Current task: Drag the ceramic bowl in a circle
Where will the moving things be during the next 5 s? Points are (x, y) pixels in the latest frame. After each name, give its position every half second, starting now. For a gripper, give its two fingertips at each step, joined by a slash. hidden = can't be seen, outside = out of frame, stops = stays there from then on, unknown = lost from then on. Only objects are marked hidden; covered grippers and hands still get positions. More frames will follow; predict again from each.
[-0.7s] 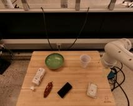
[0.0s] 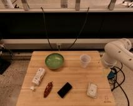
robot's right gripper: (103, 77)/(100, 62) (103, 77)/(100, 62) (103, 77)/(100, 62) (99, 73)/(94, 59) (96, 72)/(90, 58) (92, 70)/(86, 57) (87, 69)/(79, 56) (83, 68)/(74, 57) (80, 68)/(71, 57) (78, 69)/(69, 59) (77, 69)/(67, 60)

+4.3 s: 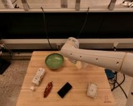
robot's right gripper: (79, 68)/(70, 58) (78, 69)/(68, 60) (77, 70)/(67, 61) (77, 70)/(66, 62) (77, 70)/(66, 62) (77, 69)/(66, 63) (78, 69)/(66, 63) (78, 69)/(66, 64) (78, 70)/(66, 65) stops

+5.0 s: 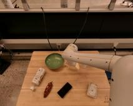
robot's right gripper: (77, 70)/(65, 65) (77, 70)/(65, 66) (76, 70)/(64, 66) (76, 70)/(63, 67) (75, 71)/(63, 67) (74, 71)/(62, 68) (73, 71)/(61, 68) (72, 71)/(60, 69) (72, 71)/(59, 69) (71, 70)/(59, 69) (71, 70)/(58, 69)

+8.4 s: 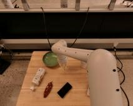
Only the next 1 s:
robot's right gripper: (68, 68)/(61, 69) (70, 64)/(57, 65) (68, 62)/(56, 62)

